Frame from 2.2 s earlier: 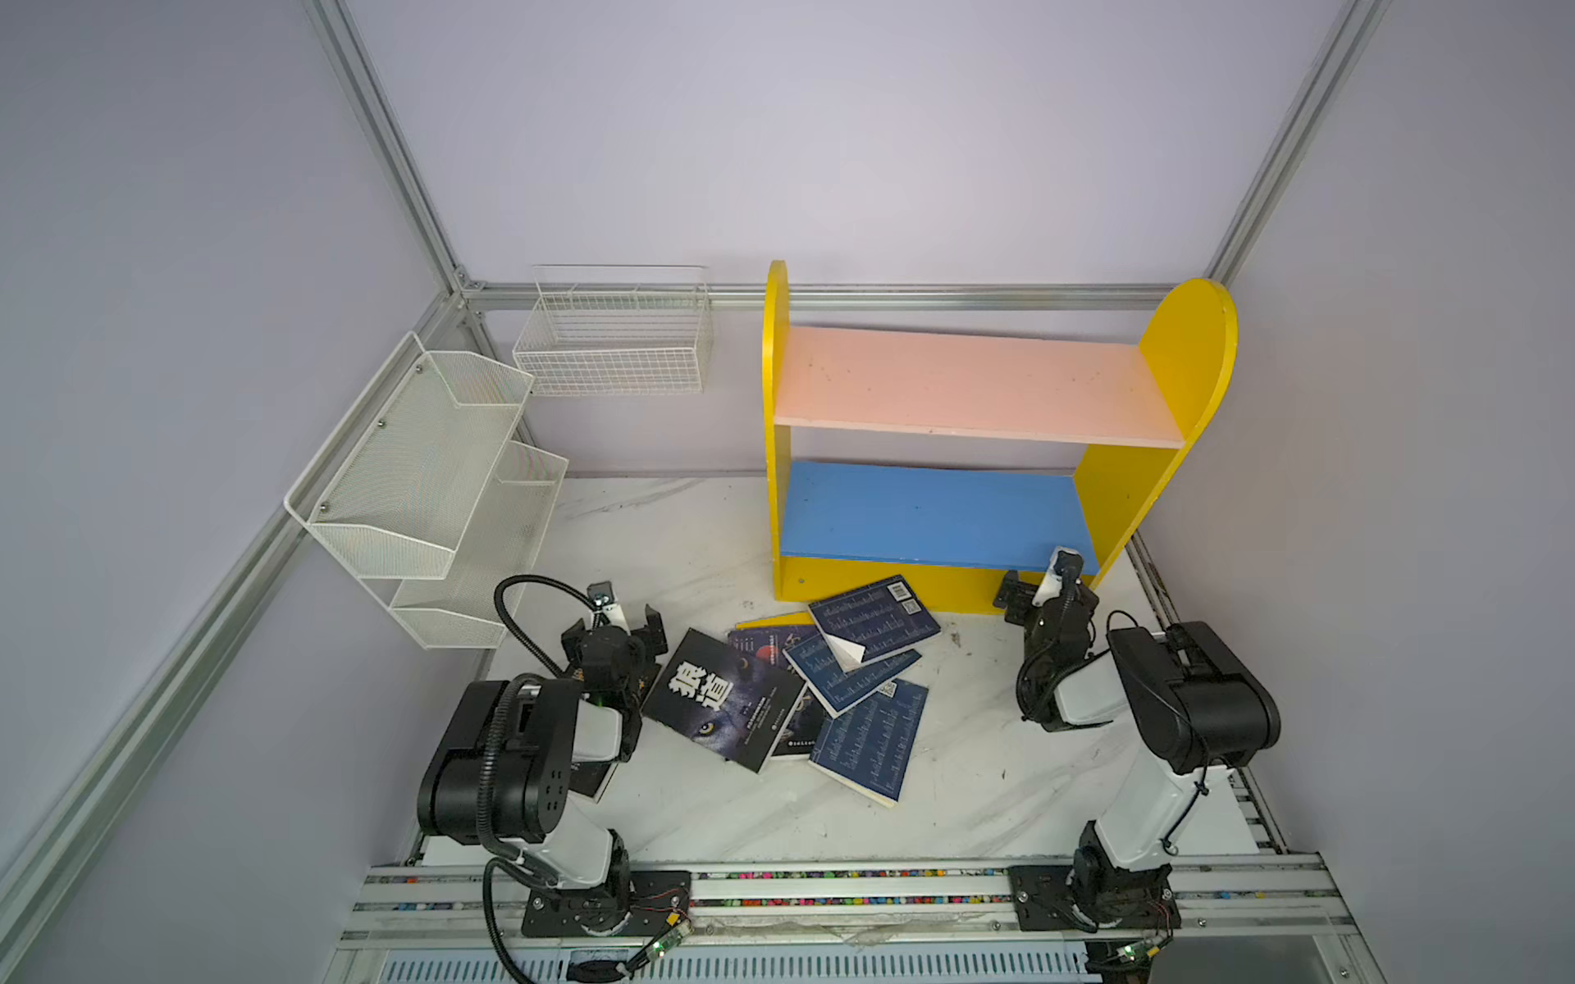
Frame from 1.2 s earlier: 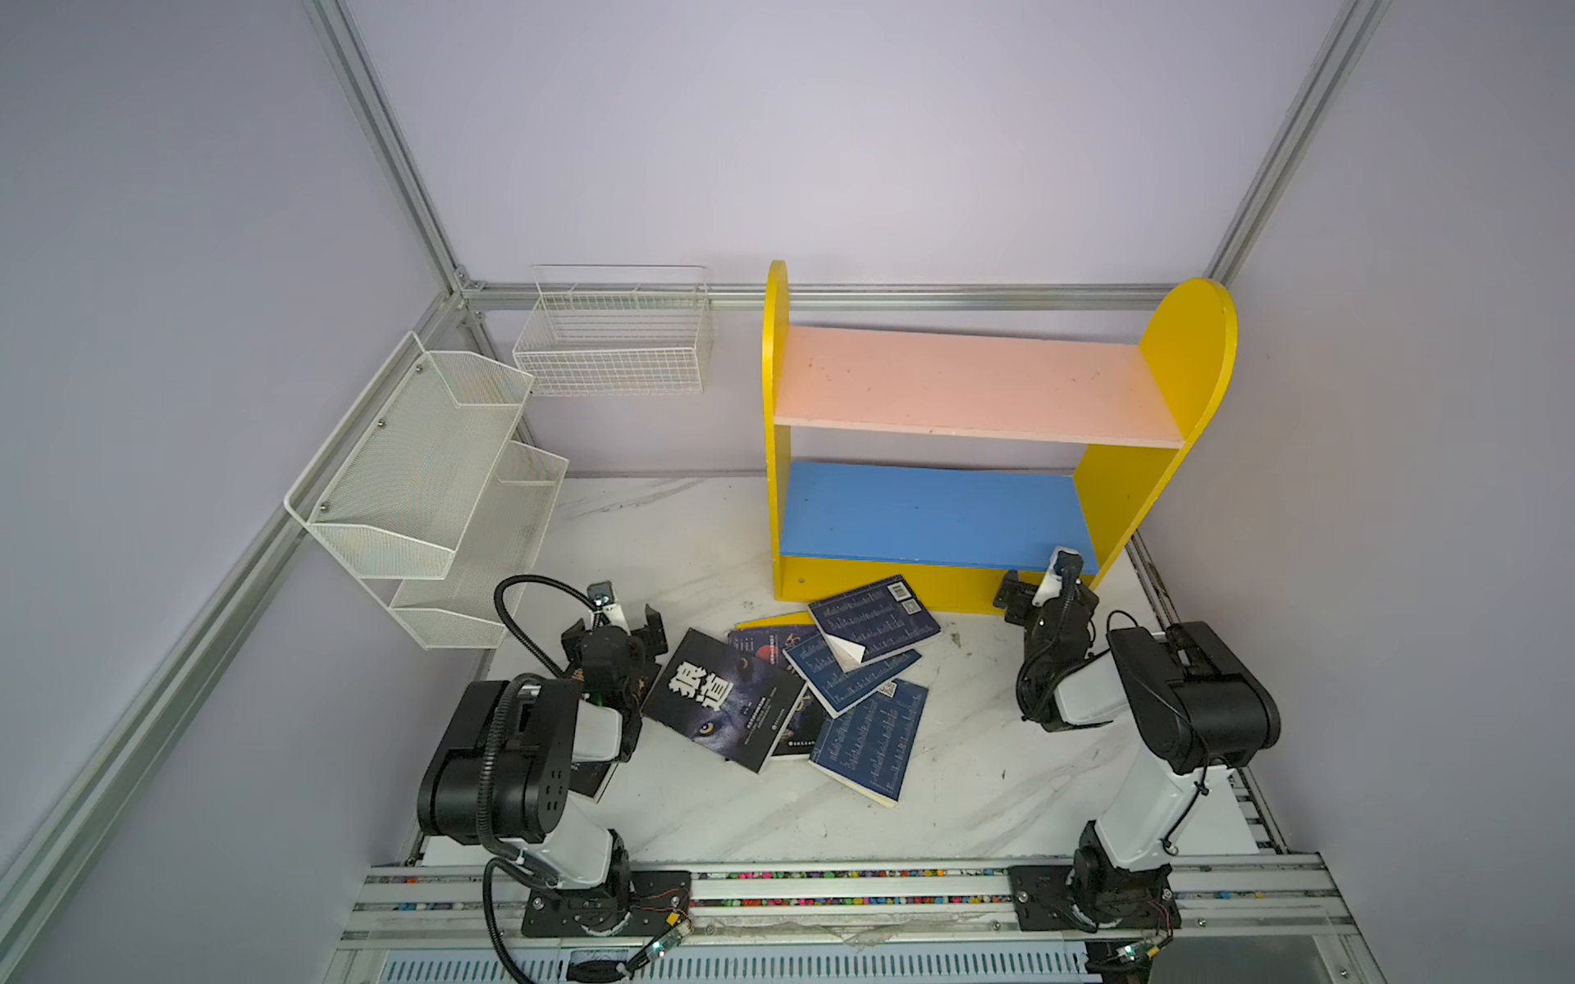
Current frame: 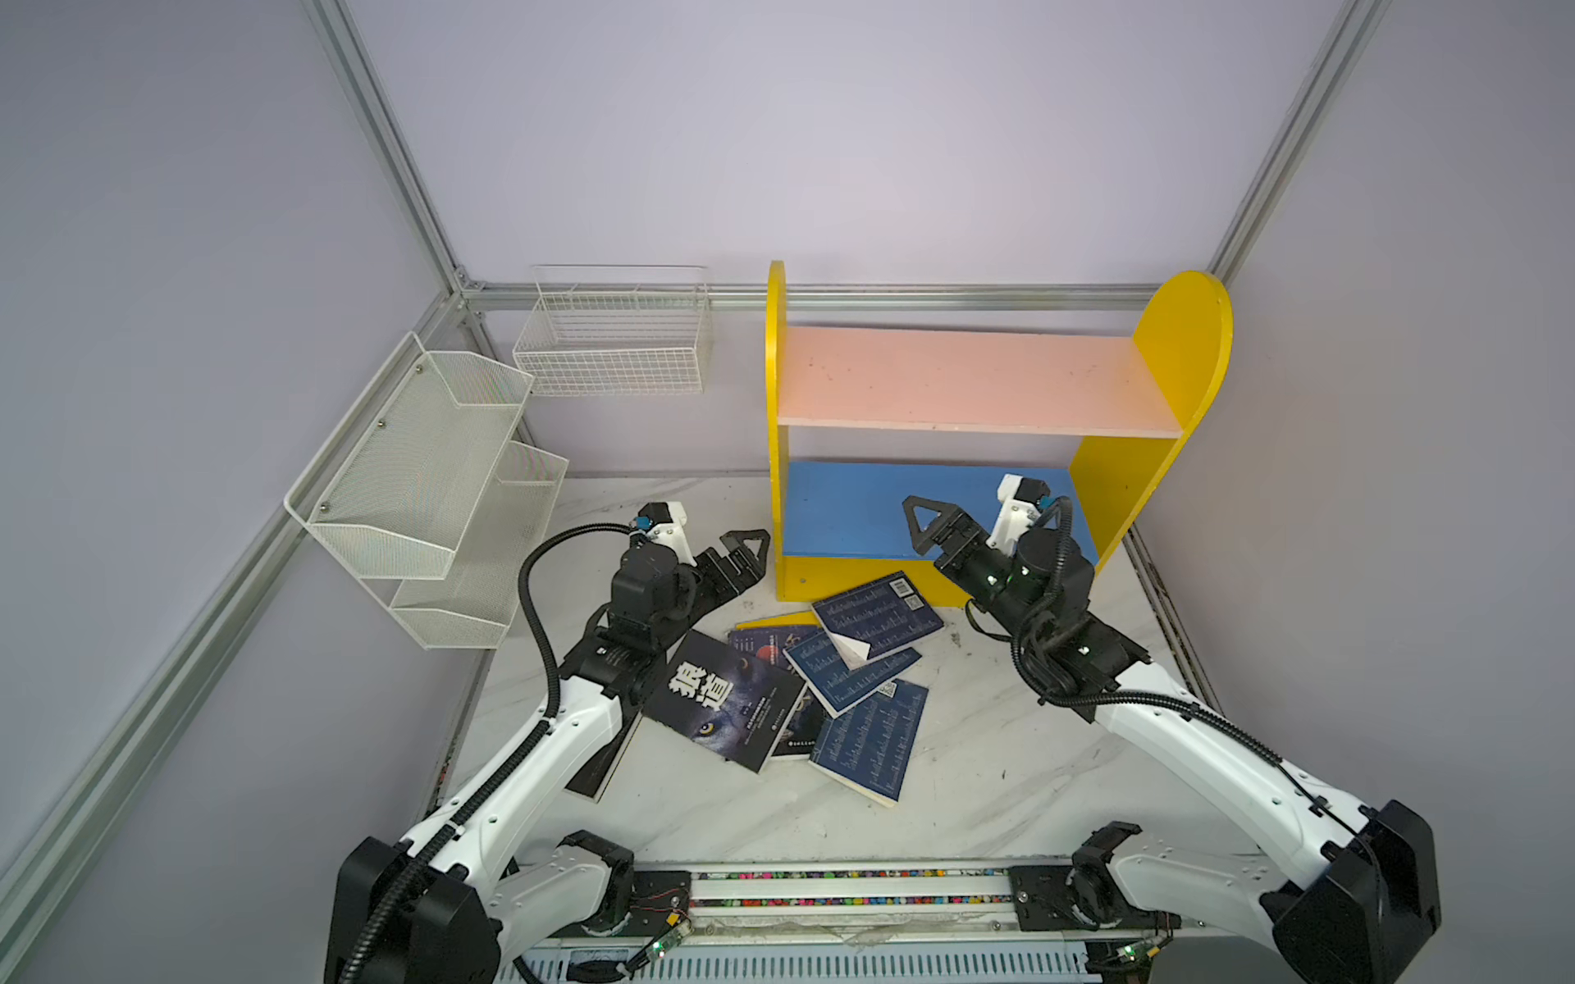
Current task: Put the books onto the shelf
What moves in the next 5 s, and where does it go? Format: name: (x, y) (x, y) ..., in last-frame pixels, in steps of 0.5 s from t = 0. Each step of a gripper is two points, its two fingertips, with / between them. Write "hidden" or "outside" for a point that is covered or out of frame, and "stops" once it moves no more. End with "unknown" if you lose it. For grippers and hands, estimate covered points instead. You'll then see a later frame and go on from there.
dark navy book with yellow label: (876, 617) (876, 617) (876, 613) (876, 608) (876, 597) (876, 593) (872, 595) (867, 597) (858, 589) (825, 577) (815, 587)
robot's left gripper: (724, 562)/(765, 535) (755, 586)/(799, 565) (765, 588)/(812, 573) (773, 545)/(818, 530) (771, 548)/(815, 534) (801, 599)/(843, 588) (819, 603)/(853, 593) (840, 601)/(850, 597) (848, 594)/(850, 594) (798, 569)/(801, 570) (816, 596)/(819, 599)
robot's right gripper: (911, 499)/(942, 527) (914, 535)/(960, 561) (917, 565)/(965, 587) (900, 553)/(945, 571) (916, 540)/(958, 563) (905, 564)/(942, 587) (882, 573)/(915, 593) (870, 571)/(902, 590) (871, 562)/(903, 583) (904, 482)/(925, 518) (876, 524)/(889, 570)

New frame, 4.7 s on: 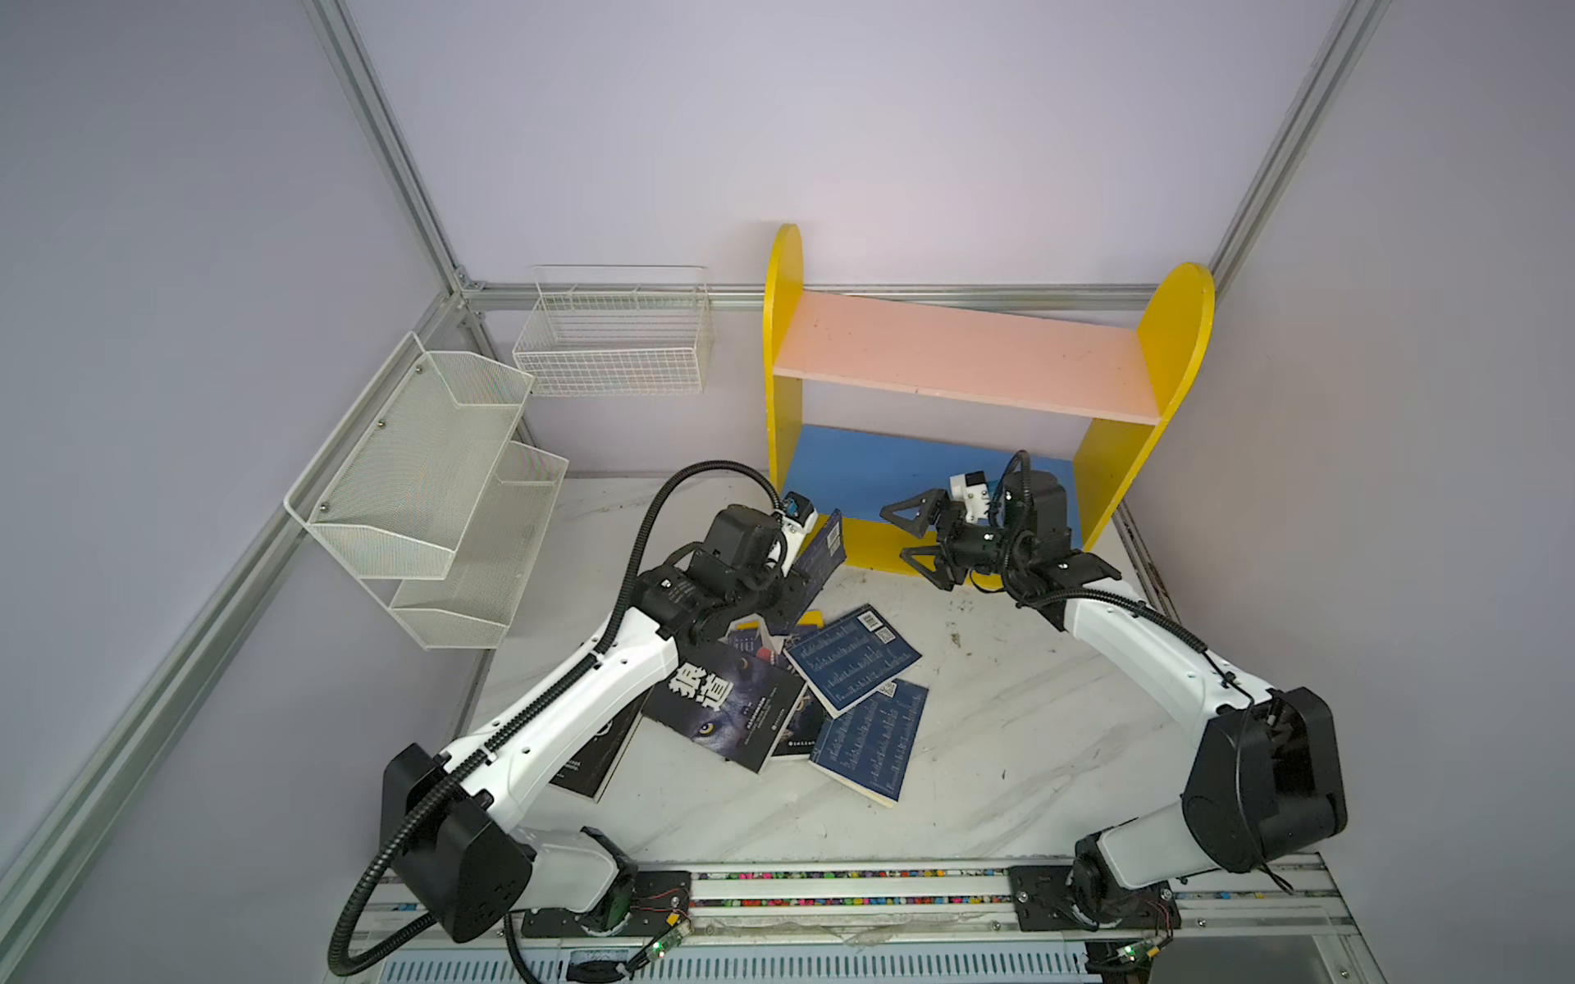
dark navy book with yellow label: (807, 571) (819, 598) (828, 600) (818, 592) (809, 539) (819, 460) (835, 377) (862, 326) (865, 327) (854, 327) (851, 325)
robot's left gripper: (796, 575)/(799, 577) (816, 606)/(819, 609) (819, 615)/(821, 619) (816, 595)/(830, 623) (750, 578)/(811, 610) (651, 456)/(694, 430) (708, 393)/(732, 362) (782, 389)/(800, 353) (790, 367)/(803, 333) (785, 368)/(793, 339) (787, 356)/(789, 344)
robot's right gripper: (885, 511)/(902, 553) (871, 534)/(883, 580) (860, 564)/(868, 597) (852, 578)/(853, 584) (846, 530)/(847, 536) (840, 464)/(842, 467) (893, 321)/(896, 325) (904, 341)/(906, 346) (908, 335)/(910, 340) (896, 336)/(897, 341) (892, 337)/(893, 343)

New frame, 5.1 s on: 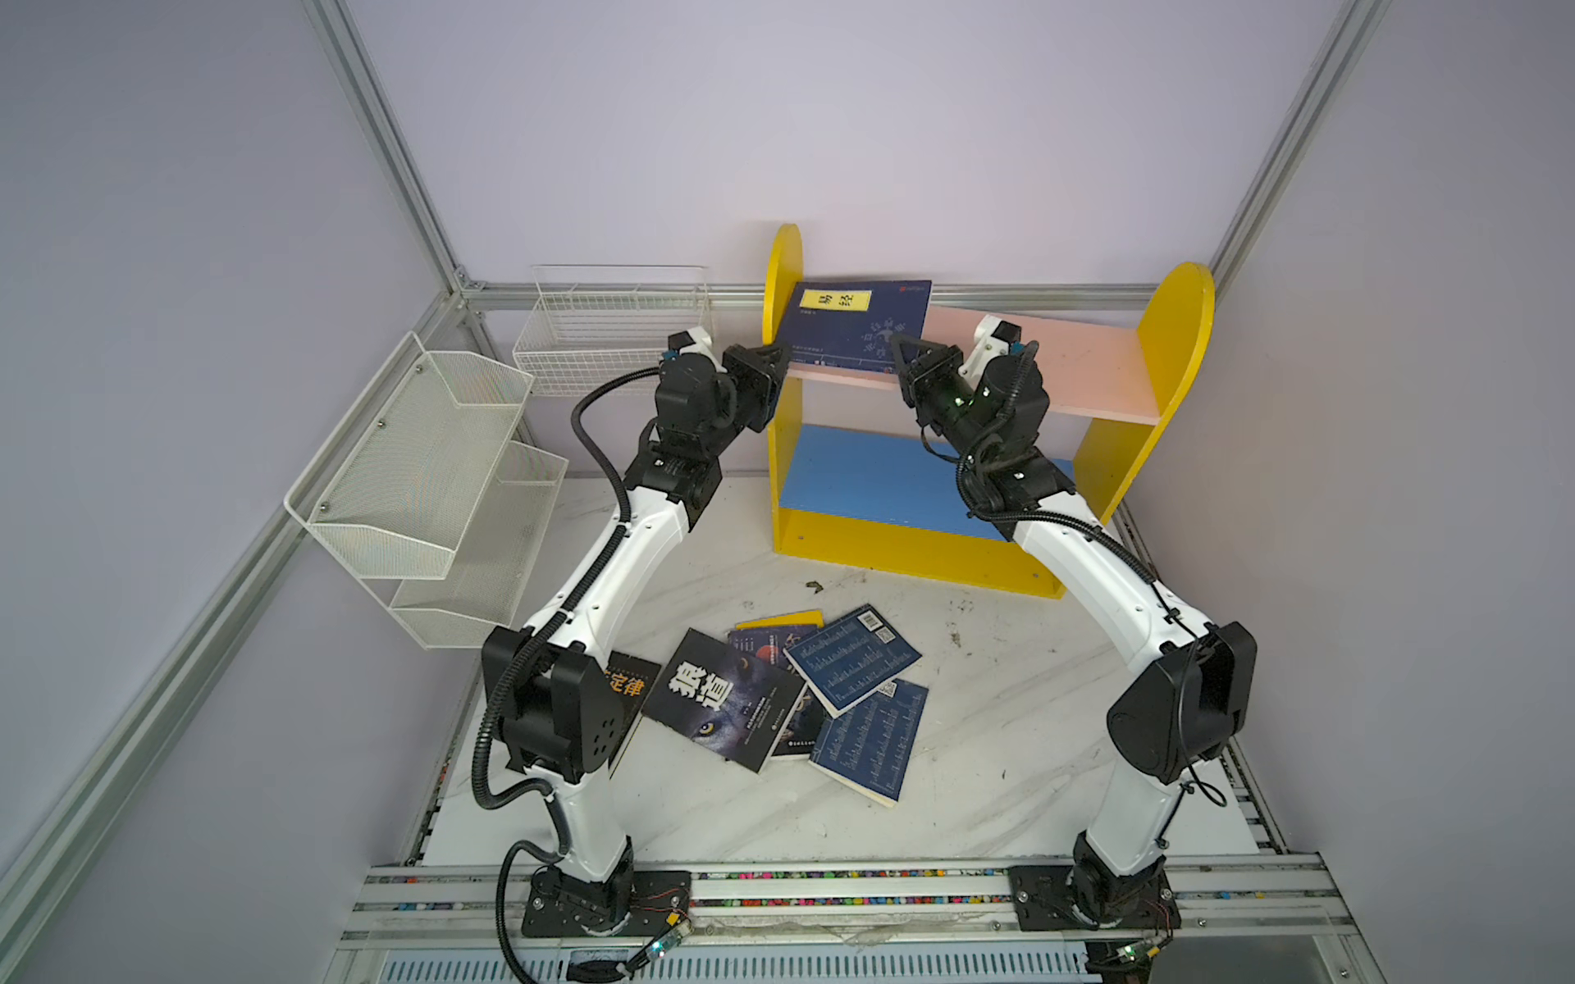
robot's left gripper: (787, 352)/(788, 346) (791, 343)/(792, 340) (788, 346)/(788, 343) (784, 355)/(789, 338) (743, 378)/(766, 333) (729, 388)/(771, 367) (746, 403)/(784, 400) (749, 373)/(781, 371) (749, 368)/(776, 366) stops
robot's right gripper: (892, 337)/(893, 342) (910, 322)/(925, 355) (937, 293)/(965, 319) (905, 325)/(934, 347) (902, 326)/(931, 347) (891, 323)/(923, 341) (890, 325)/(921, 342) (888, 325)/(919, 341) (882, 325)/(911, 341) stops

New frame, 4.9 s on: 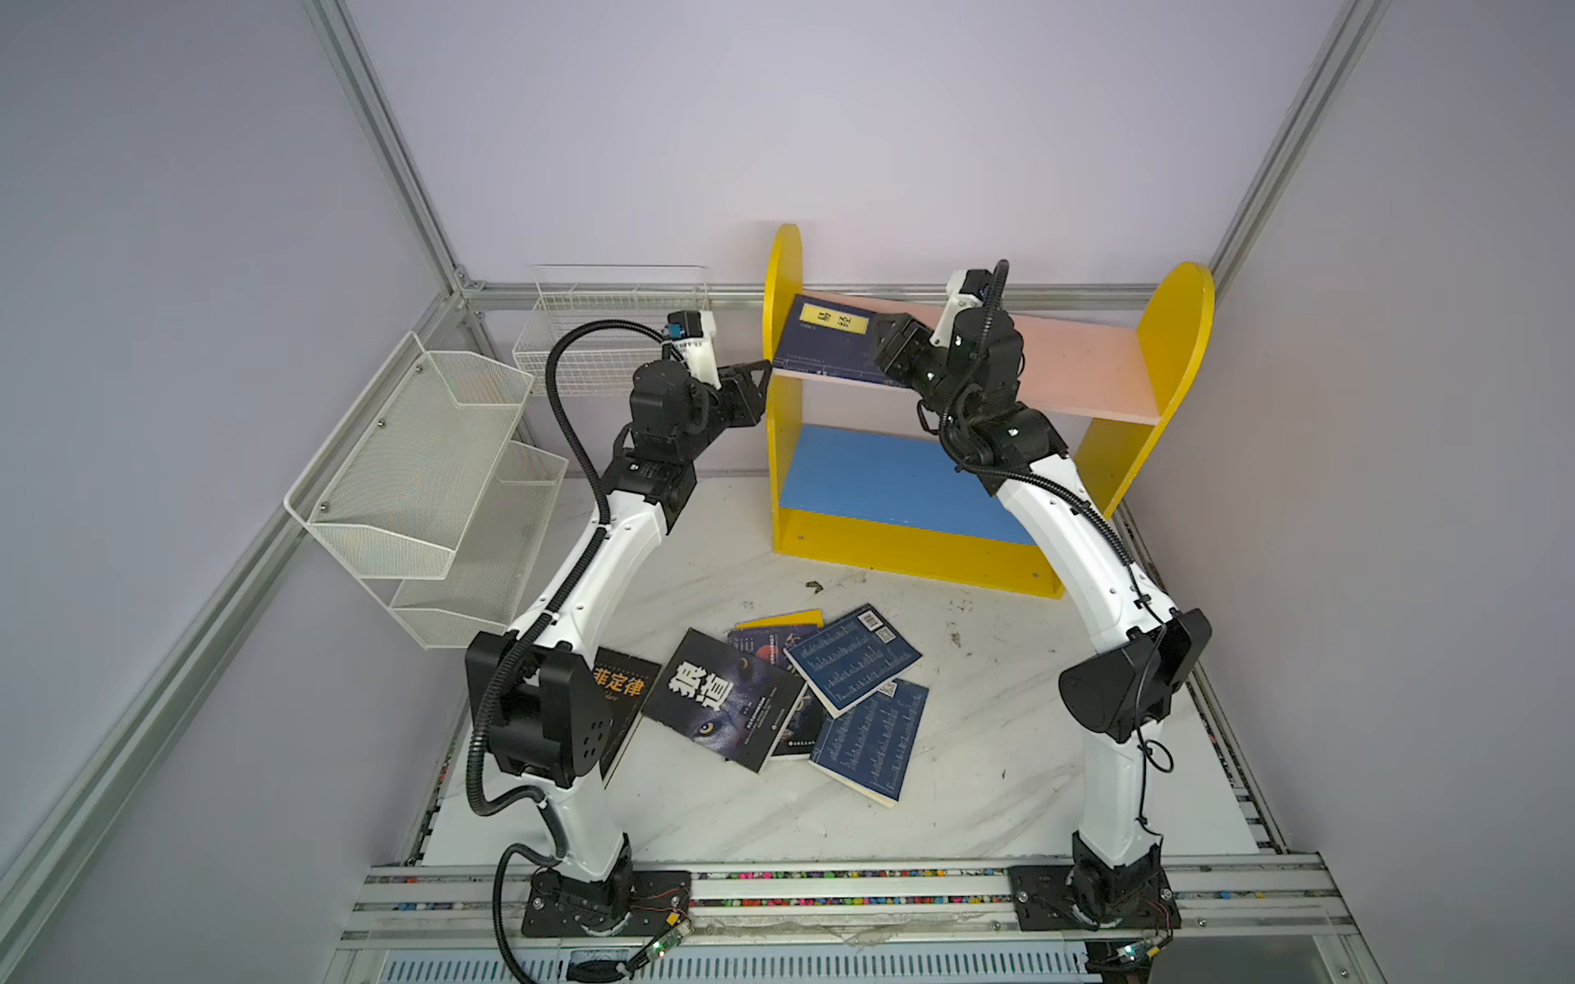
blue book with yellow label: (851, 662) (851, 662) (851, 662) (845, 640) (838, 619) (832, 598) (834, 585) (834, 571) (832, 574) (840, 570) (857, 545)
robot's left gripper: (748, 367)/(769, 364) (735, 374)/(781, 371) (752, 535)/(801, 533) (786, 647)/(824, 642) (808, 663)/(818, 661) (806, 605)/(809, 606) (813, 606)/(816, 609) (800, 597)/(803, 600) (807, 616)/(810, 619) (783, 585)/(818, 628) (718, 536)/(776, 540)
robot's right gripper: (876, 318)/(904, 335) (883, 327)/(928, 340) (886, 486)/(934, 487) (860, 640)/(900, 640) (847, 651)/(880, 652) (855, 557)/(897, 575) (852, 534)/(882, 565) (846, 553)/(868, 581) (844, 559)/(859, 583) (861, 555)/(863, 561) (884, 517)/(887, 521)

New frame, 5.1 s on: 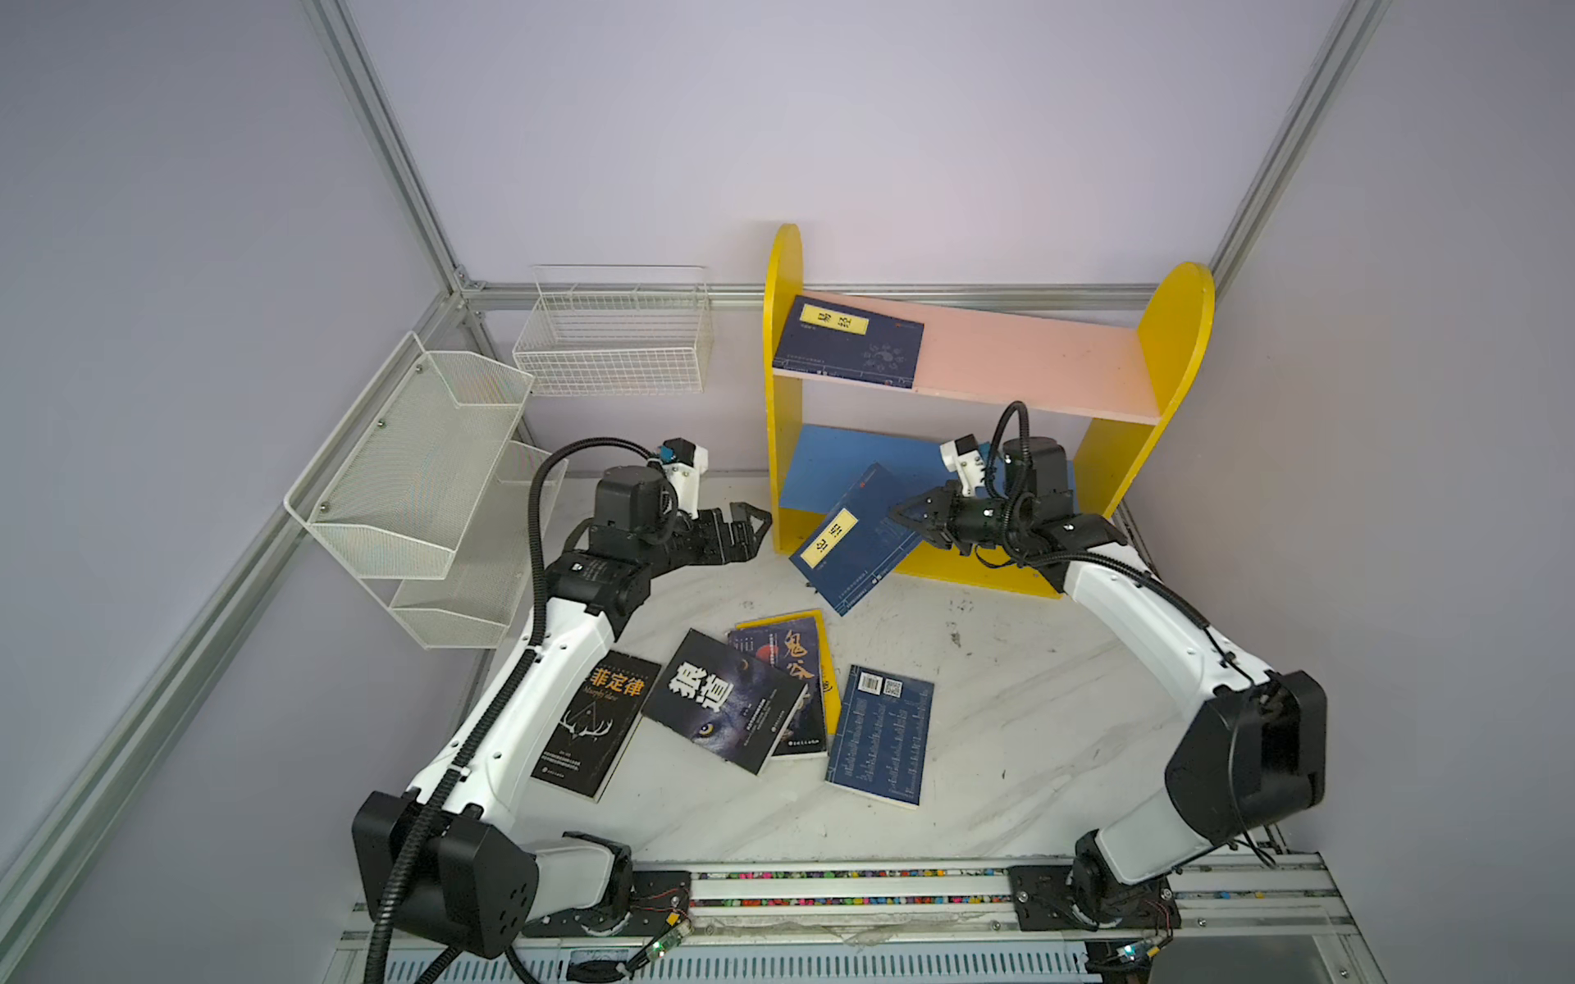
blue book with yellow label: (861, 539) (869, 386) (861, 349) (861, 339) (856, 347) (851, 354) (855, 355) (874, 313) (869, 299) (856, 301) (850, 309)
robot's left gripper: (717, 521)/(770, 517) (733, 434)/(754, 414) (789, 399)/(806, 375) (807, 374)/(815, 361) (810, 347)/(811, 345) (805, 362)/(806, 360) (797, 368)/(803, 350) (787, 339)/(807, 318) (804, 338)/(816, 321) (808, 315)/(809, 313) (812, 332)/(813, 329)
robot's right gripper: (890, 513)/(893, 516) (919, 368)/(919, 371) (907, 346)/(907, 350) (909, 338)/(907, 341) (899, 344)/(902, 359) (914, 356)/(908, 371) (902, 369)/(901, 372) (923, 336)/(922, 339) (911, 320)/(910, 324) (925, 280)/(928, 304) (935, 288)/(957, 312)

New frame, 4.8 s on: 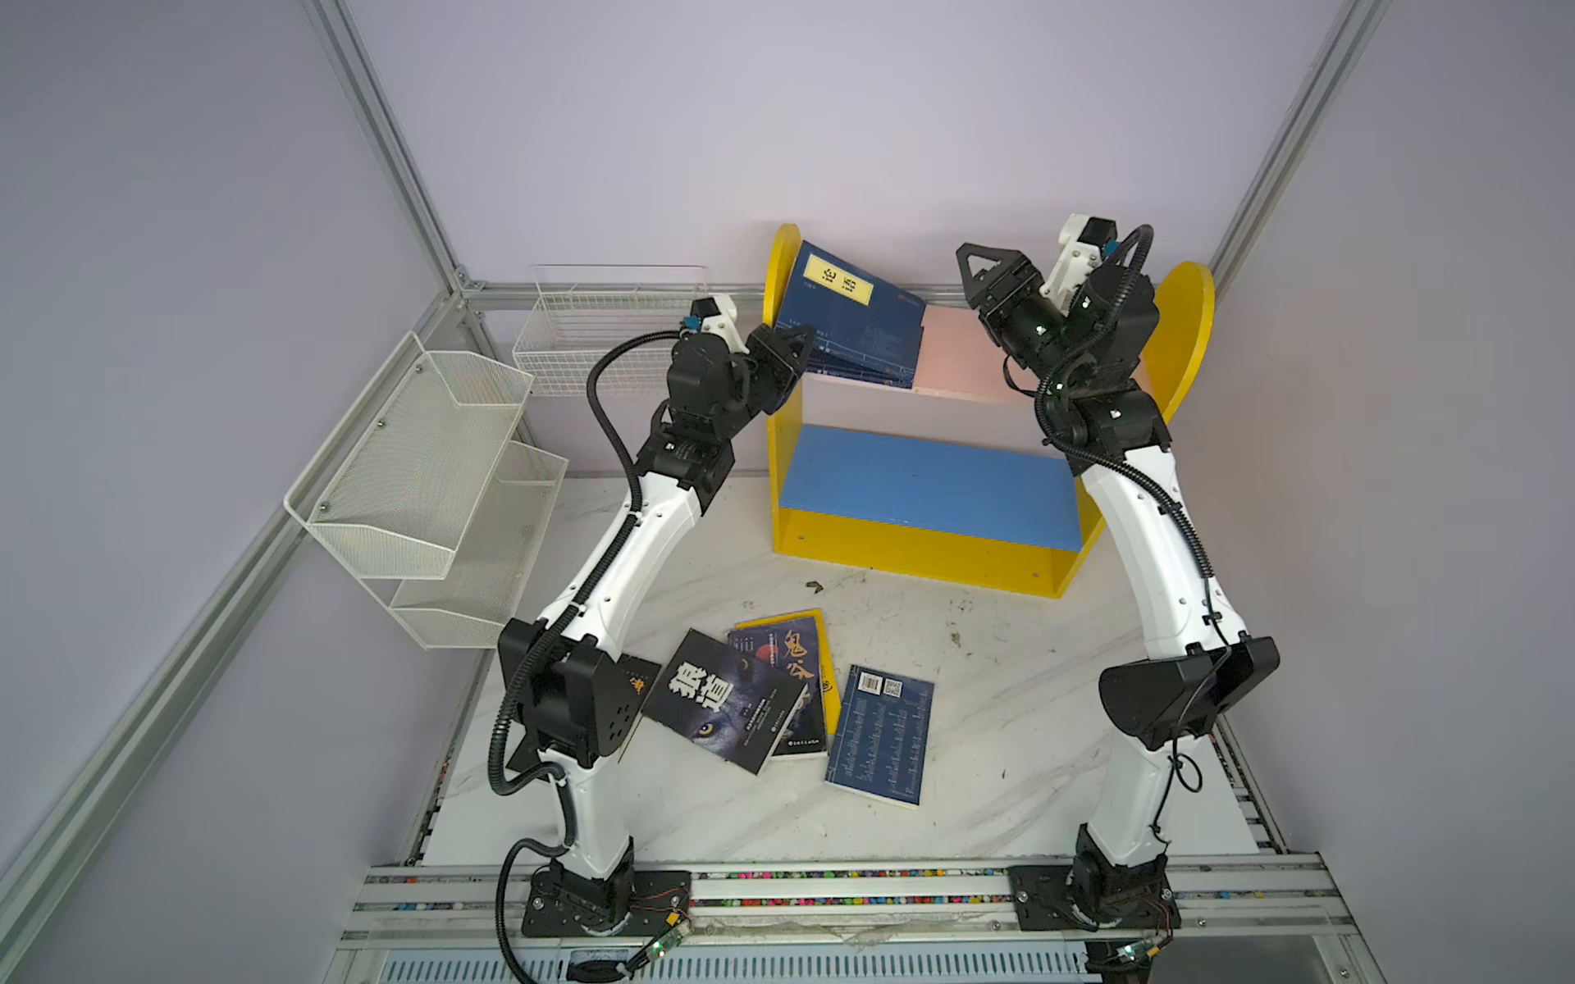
robot's left gripper: (811, 333)/(812, 331) (812, 332)/(813, 330) (810, 340)/(811, 337) (811, 343)/(812, 340) (800, 341)/(803, 332) (780, 373)/(793, 346) (735, 373)/(772, 367) (756, 372)/(792, 380) (764, 356)/(795, 362) (766, 353)/(791, 357) (763, 347)/(788, 351)
robot's right gripper: (959, 251)/(974, 276) (918, 318)/(944, 339) (914, 323)/(942, 344) (905, 335)/(934, 353) (905, 336)/(934, 353) (904, 334)/(934, 350) (881, 327)/(928, 340) (907, 336)/(962, 335) (882, 367)/(934, 362) stops

